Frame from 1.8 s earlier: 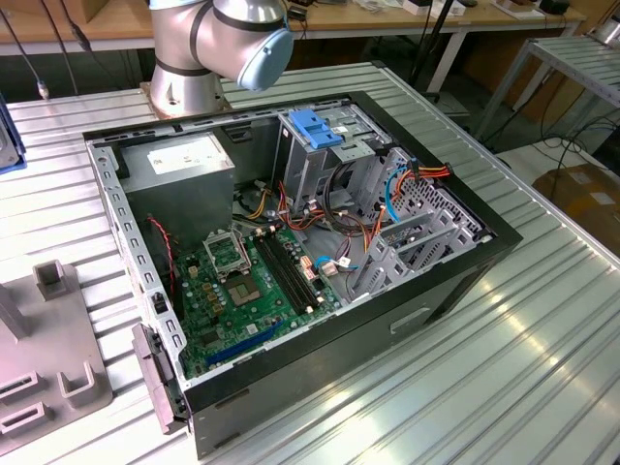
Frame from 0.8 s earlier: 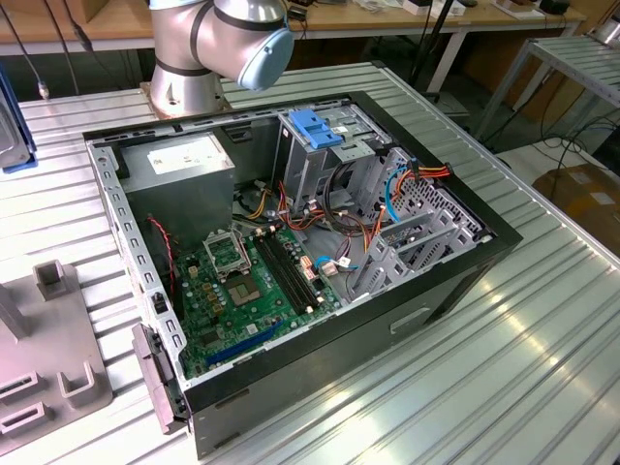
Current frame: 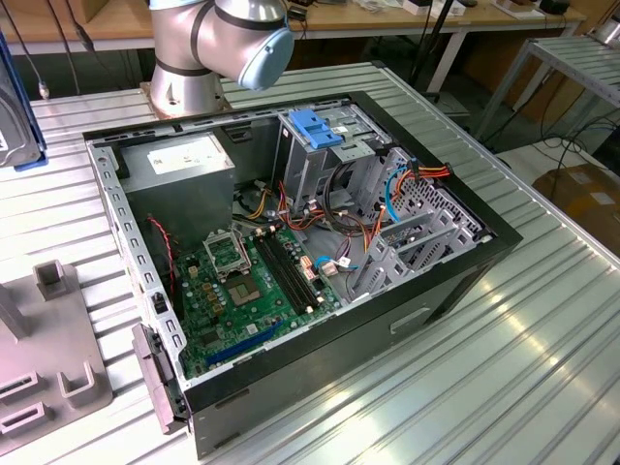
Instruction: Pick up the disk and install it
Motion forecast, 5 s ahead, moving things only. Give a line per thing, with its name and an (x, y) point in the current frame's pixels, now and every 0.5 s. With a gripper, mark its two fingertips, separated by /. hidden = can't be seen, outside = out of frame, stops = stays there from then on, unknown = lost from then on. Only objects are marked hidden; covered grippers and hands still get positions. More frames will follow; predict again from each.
hard disk in blue caddy: (12, 115) (13, 112) (13, 110) (15, 107) (17, 103) (18, 101) (19, 99) (21, 96) (22, 94) stops

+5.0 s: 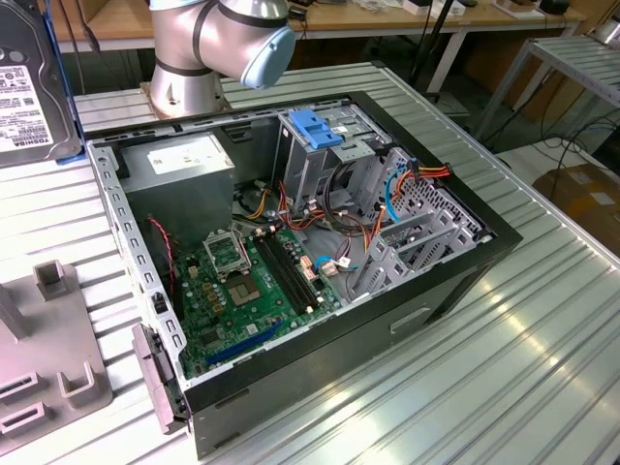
hard disk in blue caddy: (25, 92) (26, 91) (28, 91) (30, 90) (32, 90) (35, 89) (39, 89) (45, 89) (51, 88) (57, 88) (63, 87)
gripper: outside outside outside outside outside outside outside outside outside (0, 57)/(4, 75) (9, 58)/(13, 75)

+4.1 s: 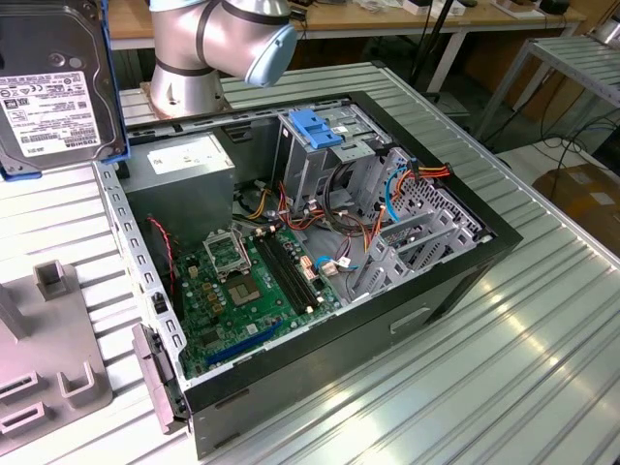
hard disk in blue caddy: (52, 88) (58, 87) (64, 87) (70, 86) (76, 85) (85, 84) (91, 84) (98, 83) (105, 82) (111, 82) (118, 82)
gripper: outside (2, 58)/(6, 75) (11, 58)/(15, 75) (19, 58)/(23, 75) (28, 57)/(33, 74) (38, 56)/(43, 73) (46, 55)/(52, 72) (55, 55)/(61, 71) (61, 54)/(68, 71) (70, 54)/(77, 70) (77, 53)/(84, 69)

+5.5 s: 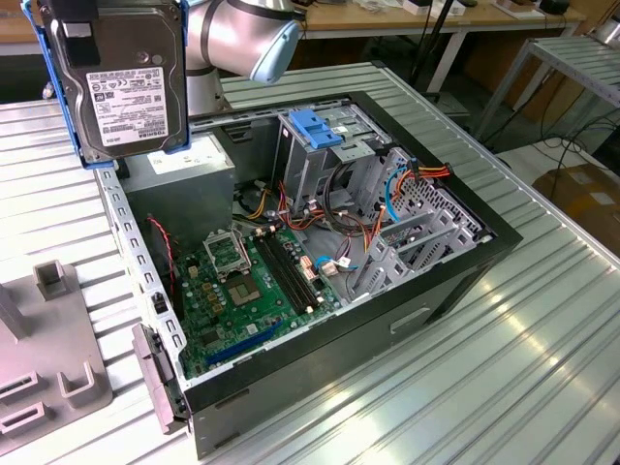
hard disk in blue caddy: (124, 81) (132, 80) (139, 80) (146, 80) (154, 80) (161, 80) (169, 80) (174, 80) (179, 80) stops
gripper: (85, 53)/(92, 69) (94, 52)/(102, 68) (102, 52)/(110, 68) (113, 53)/(121, 68) (122, 53)/(131, 68) (128, 53)/(137, 68) (133, 53)/(142, 68) (138, 53)/(147, 68) (148, 53)/(157, 68) stops

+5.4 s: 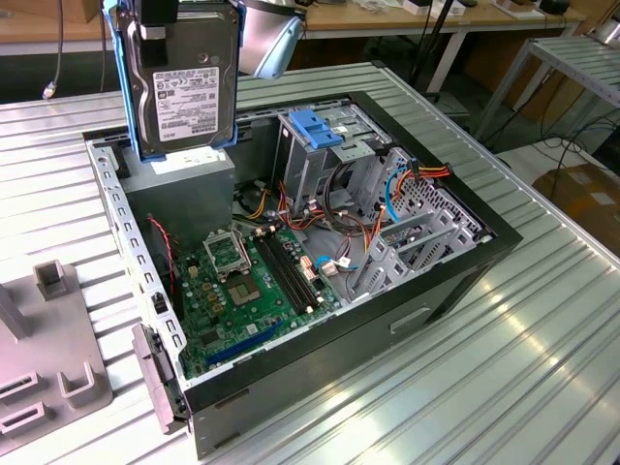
hard disk in blue caddy: (183, 80) (186, 83) (187, 85) (188, 85) (191, 85) (195, 85) (198, 85) (199, 86) (200, 87) stops
gripper: (150, 53)/(159, 67) (152, 57)/(162, 72) (153, 58)/(163, 73) (154, 58)/(163, 73) (157, 58)/(167, 73) (160, 58)/(170, 73) (163, 57)/(173, 72) (165, 58)/(175, 73) (166, 60)/(177, 75) stops

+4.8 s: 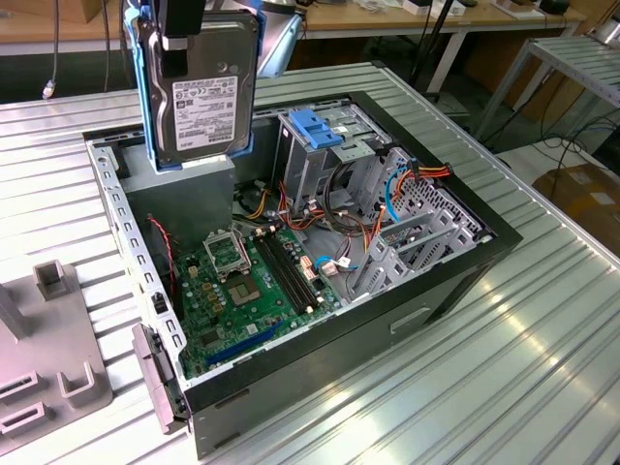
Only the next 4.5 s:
hard disk in blue caddy: (203, 90) (205, 91) (206, 93) (208, 95) (212, 98) (215, 102) (219, 106) (223, 108) (231, 108) (240, 107)
gripper: (169, 62)/(179, 77) (171, 64)/(181, 79) (172, 65)/(183, 81) (174, 67)/(185, 83) (177, 71)/(188, 87) (180, 75)/(191, 91) (183, 78)/(194, 95) (188, 81)/(200, 97) (196, 81)/(208, 97) (208, 79)/(220, 96)

